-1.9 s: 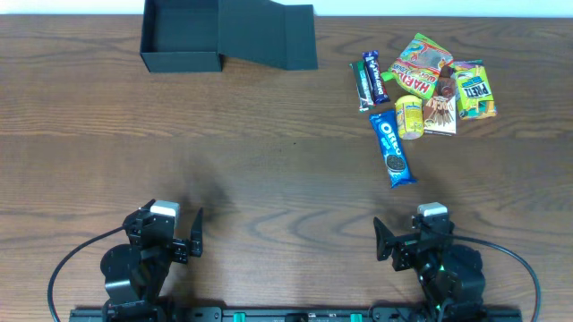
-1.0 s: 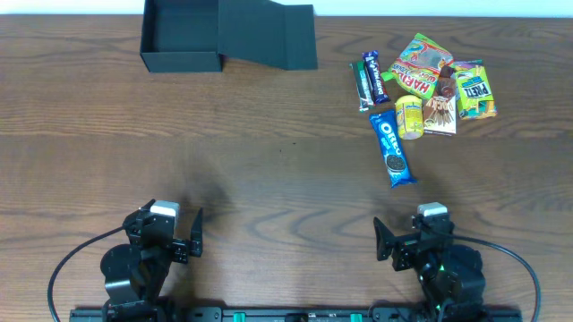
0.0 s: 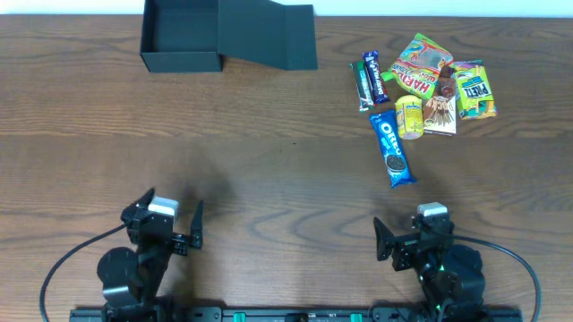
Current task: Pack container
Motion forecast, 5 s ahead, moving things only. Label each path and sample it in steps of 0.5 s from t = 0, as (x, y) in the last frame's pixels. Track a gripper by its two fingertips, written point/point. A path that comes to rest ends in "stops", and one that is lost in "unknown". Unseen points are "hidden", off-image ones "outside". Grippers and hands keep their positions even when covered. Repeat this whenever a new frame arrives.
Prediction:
black box with open lid: (224, 34) (224, 34) (224, 34) (224, 34) (224, 34) (224, 34) (224, 35) (225, 39) (223, 59) (226, 69) (227, 70)
left gripper: (152, 189)/(201, 201) (133, 136)/(185, 144) (118, 64)/(170, 72) (121, 13)/(168, 13) (142, 14)/(189, 12) (151, 11)/(192, 9) (167, 17)/(185, 17) (183, 46)/(193, 48) (203, 73)/(212, 72) (206, 53)/(220, 53) (165, 23)/(180, 36)

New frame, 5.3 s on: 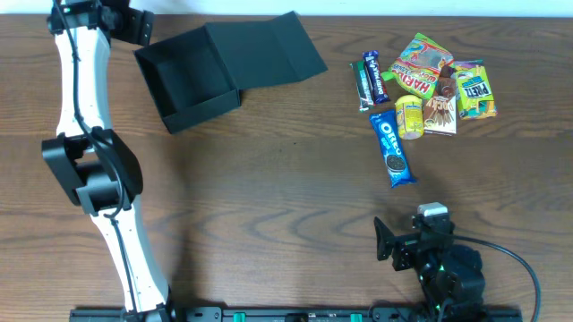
black box with open lid: (227, 70) (227, 70) (241, 73) (255, 77) (269, 81) (280, 87) (291, 93) (300, 98) stops
left gripper: (134, 5)/(150, 29) (168, 9)/(168, 52) (180, 35)/(182, 63) (191, 60)/(196, 75) (204, 84)/(211, 87) (223, 101)/(231, 103) (243, 117)/(251, 118) (257, 130)/(266, 130) (255, 125)/(264, 126) (253, 121)/(262, 123) (251, 123)/(260, 125)

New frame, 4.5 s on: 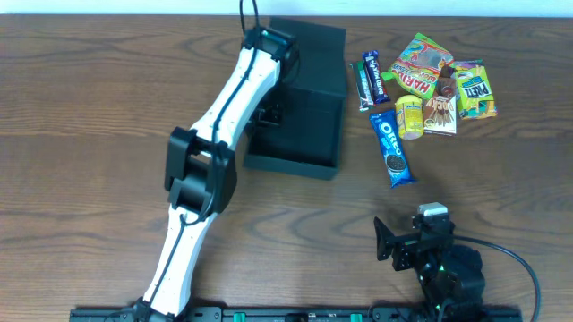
black box with open lid: (297, 99) (297, 101) (296, 102) (293, 110) (290, 117) stops
left gripper: (253, 121)/(262, 123) (251, 123)/(260, 125) (248, 126)/(257, 128) (244, 144)/(253, 146) (240, 163)/(249, 164) (241, 167)/(250, 169) (235, 167)/(259, 168) (228, 143)/(275, 148) (237, 101)/(283, 113) (240, 89)/(286, 102) (240, 89)/(286, 102)
right gripper: (376, 218)/(421, 215) (376, 218)/(421, 215) (376, 218)/(421, 215) (376, 218)/(421, 215) (376, 218)/(421, 215) (376, 218)/(421, 215) (376, 218)/(421, 215) (376, 218)/(421, 214) (375, 212)/(417, 211) (382, 198)/(411, 198) (407, 171)/(418, 169)

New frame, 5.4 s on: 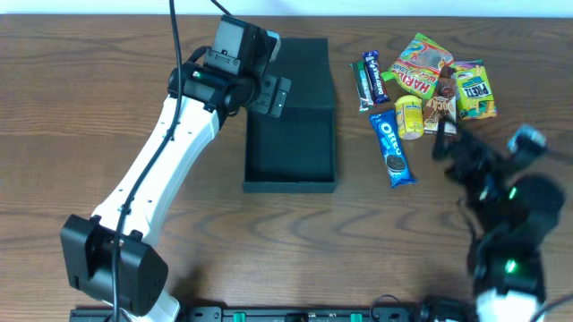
Haribo candy bag: (418, 66) (418, 66) (418, 66) (418, 66) (418, 66) (412, 63) (413, 56) (409, 33) (358, 61) (302, 104) (271, 131)
left gripper: (239, 89)/(286, 102) (238, 90)/(285, 103) (237, 90)/(284, 102) (237, 90)/(284, 102) (237, 90)/(284, 102) (237, 90)/(284, 102) (234, 89)/(280, 100) (200, 79)/(248, 84) (209, 80)/(233, 83) (209, 83)/(214, 86) (192, 83)/(195, 87)
right gripper: (441, 121)/(450, 119) (422, 60)/(441, 79) (419, 59)/(441, 79) (416, 62)/(439, 81) (415, 60)/(437, 79) (416, 66)/(426, 75) (423, 54)/(429, 60) (421, 22)/(425, 28) (366, 51)/(371, 56) (305, 95)/(309, 100) (271, 122)/(275, 127)

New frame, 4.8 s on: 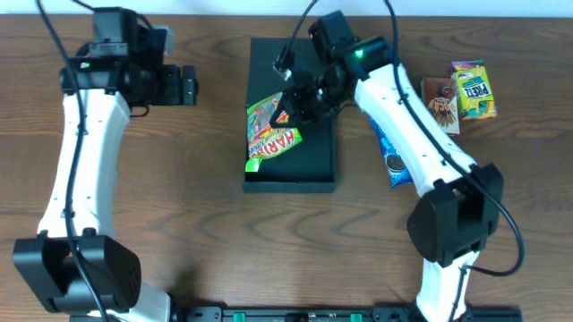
Haribo candy bag: (272, 131) (270, 132) (268, 133) (276, 140) (284, 146) (293, 152) (294, 153) (292, 151) (286, 148) (286, 148) (281, 148)
left gripper: (193, 83)/(196, 88) (191, 82)/(192, 87) (188, 81)/(189, 87) (188, 81)/(189, 86) (188, 81)/(189, 86) (188, 80)/(189, 86) (200, 93)/(201, 98) (223, 119)/(223, 125) (236, 129)/(236, 134) (237, 140)/(237, 146) (244, 148)/(244, 153)
right gripper: (271, 121)/(275, 125) (271, 124)/(275, 129) (271, 128)/(275, 132) (274, 134)/(278, 139) (277, 139)/(281, 146) (279, 145)/(285, 153) (291, 138)/(298, 145) (286, 148)/(292, 154) (280, 148)/(285, 155) (281, 148)/(287, 154) (276, 147)/(282, 154)

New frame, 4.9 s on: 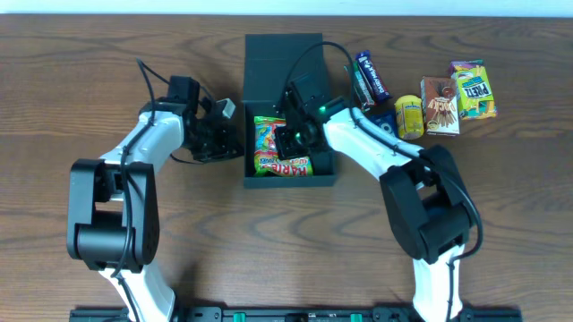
blue Oreo pack: (392, 148) (392, 148) (392, 148) (392, 148) (392, 148) (392, 148) (392, 150) (392, 143) (372, 120) (328, 121) (321, 141)
right gripper: (278, 147)/(283, 153) (271, 150)/(277, 157) (328, 117)/(352, 121) (374, 98)/(412, 100) (376, 131)/(414, 132) (377, 140)/(409, 140) (380, 145)/(404, 143) (382, 140)/(401, 138) (363, 116)/(383, 113) (320, 117)/(339, 115) (308, 119)/(346, 118)

